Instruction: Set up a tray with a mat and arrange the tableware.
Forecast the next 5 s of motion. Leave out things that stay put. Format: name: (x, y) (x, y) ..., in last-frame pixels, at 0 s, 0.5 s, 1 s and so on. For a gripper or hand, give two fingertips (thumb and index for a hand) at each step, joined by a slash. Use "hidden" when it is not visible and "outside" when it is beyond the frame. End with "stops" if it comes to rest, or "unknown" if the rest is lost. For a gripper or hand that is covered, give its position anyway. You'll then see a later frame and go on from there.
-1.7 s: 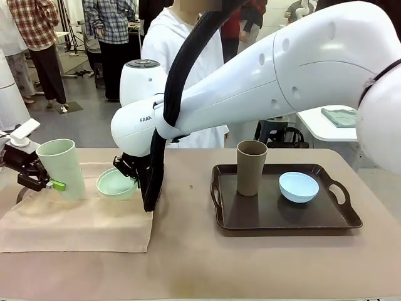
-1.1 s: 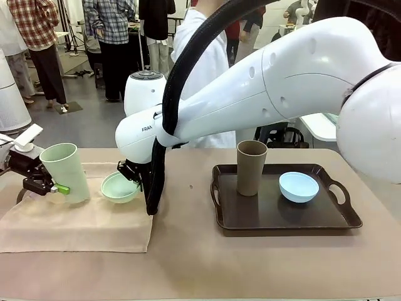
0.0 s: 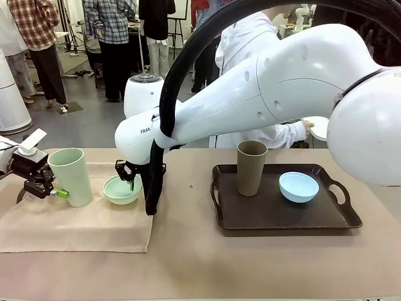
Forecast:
teal cloth mat: hidden (350, 117) (350, 117) (349, 117) (345, 117) (336, 117) (325, 120) (307, 118) (281, 122) (260, 126) (253, 130)
hand on the left: (310, 122)/(314, 125) (336, 116)/(341, 116) (355, 115)/(360, 116) (365, 118)/(369, 120) (358, 120)/(360, 124) (347, 118)/(350, 122) (331, 119)/(335, 123) (305, 116)/(306, 120) (270, 117)/(267, 123) (243, 119)/(239, 124) (235, 122)/(229, 126)
hand on the right: outside (320, 106)/(326, 103) (328, 107)/(334, 105) (338, 107)/(344, 108) (337, 106)/(342, 107) (336, 105)/(341, 108) (328, 108)/(334, 110) (311, 105)/(317, 107) (286, 108)/(292, 112) (273, 113)/(278, 117) (271, 121)/(277, 124)
robot's left gripper: (67, 196)/(84, 177) (54, 198)/(71, 180) (11, 177)/(29, 164) (24, 148)/(24, 137) (67, 145)/(58, 133) (76, 146)/(65, 134) (75, 146)/(64, 134) (75, 146)/(64, 135) (57, 148)/(33, 141) (48, 148)/(23, 143) (40, 143)/(14, 144)
robot's right gripper: (152, 188)/(127, 186) (150, 182)/(130, 181) (176, 164)/(151, 163) (219, 154)/(182, 155) (244, 148)/(203, 154) (247, 147)/(205, 154) (247, 147)/(206, 153) (248, 146)/(207, 152) (347, 143)/(301, 142) (393, 154)/(343, 149) (400, 164)/(357, 150)

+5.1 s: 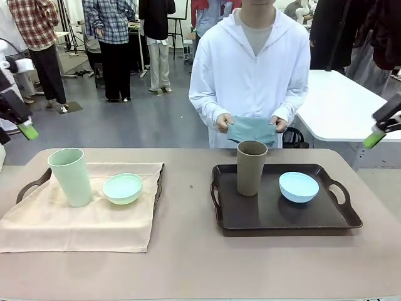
teal cloth mat: (252, 130) (259, 132) (264, 133) (261, 133) (258, 132) (255, 131) (254, 127) (257, 124) (261, 121) (258, 120) (257, 125)
hand on the left: (234, 122)/(228, 127) (239, 122)/(234, 127) (243, 122)/(238, 127) (240, 122)/(235, 127) (237, 121)/(232, 126) (234, 121)/(229, 126) (233, 122)/(228, 126) (238, 117)/(236, 122) (245, 112)/(246, 117) (256, 102)/(257, 110) (256, 100)/(254, 111)
hand on the right: (271, 122)/(277, 126) (280, 124)/(286, 128) (286, 125)/(292, 129) (283, 125)/(288, 129) (279, 124)/(285, 128) (276, 123)/(282, 127) (276, 116)/(281, 120) (274, 108)/(279, 112) (271, 99)/(276, 104) (262, 98)/(268, 103) (255, 99)/(263, 105)
robot's left gripper: (34, 140)/(9, 143) outside outside outside outside outside outside outside (85, 87)/(74, 84) (142, 121)/(132, 108) (153, 141)/(144, 128)
robot's right gripper: outside/(367, 147) outside outside outside outside outside outside outside outside/(396, 108) (378, 147)/(337, 132) (362, 148)/(325, 132)

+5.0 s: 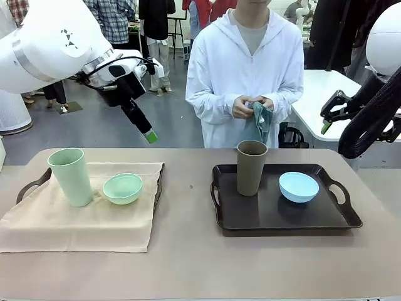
teal cloth mat: (257, 125) (257, 129) (255, 126) (253, 125) (255, 126) (256, 126) (256, 125) (258, 119) (251, 122) (238, 112) (238, 116)
hand on the left: (256, 100)/(254, 111) (255, 105)/(250, 112) (252, 100)/(250, 106) (251, 99)/(251, 105) (247, 101)/(244, 107) (232, 101)/(229, 107) (214, 99)/(210, 105) (209, 96)/(210, 103) (216, 82)/(218, 87) (232, 69)/(227, 74) (251, 78)/(245, 82)
hand on the right: (255, 99)/(263, 105) (251, 98)/(256, 105) (257, 97)/(261, 106) (258, 99)/(262, 107) (266, 102)/(270, 108) (284, 102)/(286, 109) (304, 102)/(304, 110) (310, 100)/(310, 109) (301, 117)/(302, 124) (279, 131)/(281, 141) (265, 96)/(264, 103)
robot's left gripper: (153, 141)/(144, 128) (154, 141)/(145, 129) (174, 154)/(169, 138) (209, 165)/(204, 146) (221, 173)/(218, 156) (221, 173)/(220, 158) (222, 171)/(220, 157) (222, 173)/(222, 157) (227, 183)/(229, 166) (236, 182)/(238, 166) (241, 185)/(242, 168)
robot's right gripper: (362, 148)/(325, 132) (362, 147)/(325, 132) (339, 155)/(305, 143) (336, 171)/(303, 161) (324, 183)/(293, 176) (329, 184)/(298, 176) (330, 184)/(299, 176) (333, 185)/(302, 178) (334, 191)/(303, 187) (331, 194)/(302, 190) (327, 191)/(298, 187)

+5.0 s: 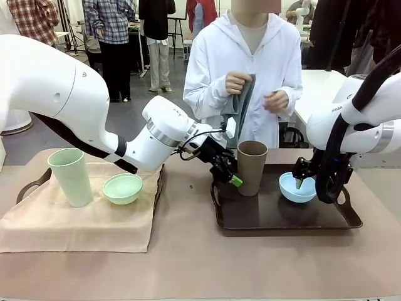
brown cup: (251, 168) (253, 169) (256, 169) (257, 168) (257, 167) (256, 165) (250, 150) (242, 129) (241, 130) stops
light blue bowl: (299, 187) (299, 187) (299, 187) (298, 187) (293, 186) (293, 186) (312, 171) (341, 149) stops
teal cloth mat: (238, 116) (243, 123) (251, 129) (256, 132) (254, 131) (254, 132) (257, 126) (261, 116) (265, 133) (270, 149) (276, 169)
hand on the left: (251, 78)/(245, 82) (256, 83)/(250, 86) (259, 89)/(254, 93) (261, 94)/(256, 99) (258, 93)/(255, 99) (256, 94)/(254, 99) (239, 91)/(238, 96) (211, 85)/(213, 90) (212, 113)/(213, 119) (213, 141)/(214, 149) (215, 172)/(214, 179)
hand on the right: (265, 96)/(264, 103) (262, 93)/(259, 100) (265, 92)/(263, 98) (268, 92)/(266, 97) (264, 90)/(262, 96) (264, 92)/(263, 97) (284, 87)/(284, 93) (318, 77)/(315, 85) (327, 108)/(324, 117) (336, 140)/(333, 148) (348, 172)/(348, 179)
robot's left gripper: (241, 185)/(242, 168) (245, 185)/(247, 169) (253, 186)/(255, 170) (260, 180)/(260, 177) (260, 180)/(260, 175) (259, 180)/(259, 171) (250, 164)/(248, 152) (246, 146)/(241, 134) stops
robot's right gripper: (327, 191)/(298, 187) (321, 192)/(293, 187) (320, 193)/(292, 187) (306, 194)/(302, 193) (309, 194)/(301, 192) (305, 190)/(304, 190) (328, 177)/(326, 177) (359, 154)/(357, 154) stops

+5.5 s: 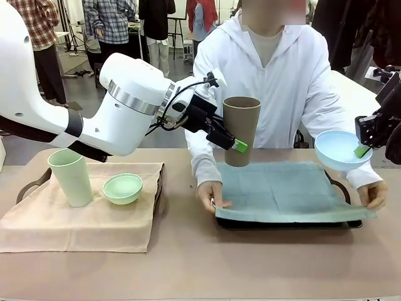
brown cup: (241, 132) (241, 132) (241, 132) (241, 132) (240, 136) (242, 144) (248, 155) (251, 163) (249, 168) stops
light blue bowl: (343, 150) (343, 150) (343, 150) (343, 150) (340, 155) (329, 163) (310, 175) (297, 183) (295, 186) stops
teal cloth mat: (282, 192) (281, 202) stops
hand on the left: (219, 206)/(214, 211) (207, 186)/(208, 196) (212, 163)/(209, 171) outside outside outside outside outside outside outside outside
hand on the right: (365, 204)/(370, 208) (350, 186)/(359, 196) (315, 162)/(322, 165) outside outside outside outside outside outside outside outside
robot's left gripper: (245, 149)/(239, 135) (245, 149)/(239, 135) (245, 149)/(239, 135) (245, 149)/(239, 135) (245, 149)/(239, 135) (245, 169)/(242, 156) (252, 175)/(250, 161) (253, 180)/(253, 165) (252, 184)/(252, 168) (250, 185)/(249, 168) (247, 185)/(245, 169)
robot's right gripper: (360, 156)/(358, 155) (360, 156)/(358, 155) (360, 156)/(358, 155) (360, 156)/(358, 155) (360, 156)/(358, 155) (340, 173)/(338, 173) (317, 181)/(316, 181) (311, 187)/(310, 187) (308, 191)/(306, 191) (321, 190)/(296, 186) (320, 189)/(300, 186)

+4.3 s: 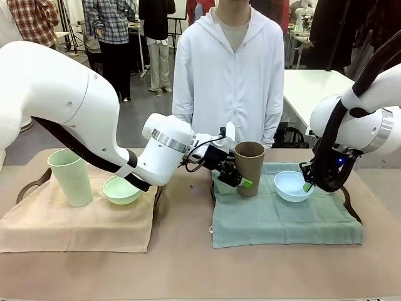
robot's left gripper: (250, 185)/(250, 169) (249, 184)/(247, 168) (241, 190)/(239, 175) (216, 186)/(213, 173) (185, 170)/(169, 160) (165, 166)/(141, 157) (163, 165)/(139, 156) (164, 165)/(139, 156) (161, 165)/(136, 156) (102, 152)/(78, 149) (53, 148)/(35, 153)
robot's right gripper: (314, 191)/(300, 189) (316, 191)/(301, 188) (326, 187)/(301, 183) (348, 177)/(321, 175) (360, 170)/(331, 169) (361, 163)/(331, 163) (364, 162)/(333, 163) (364, 162)/(333, 163) (366, 163)/(335, 163) outside/(373, 151) outside

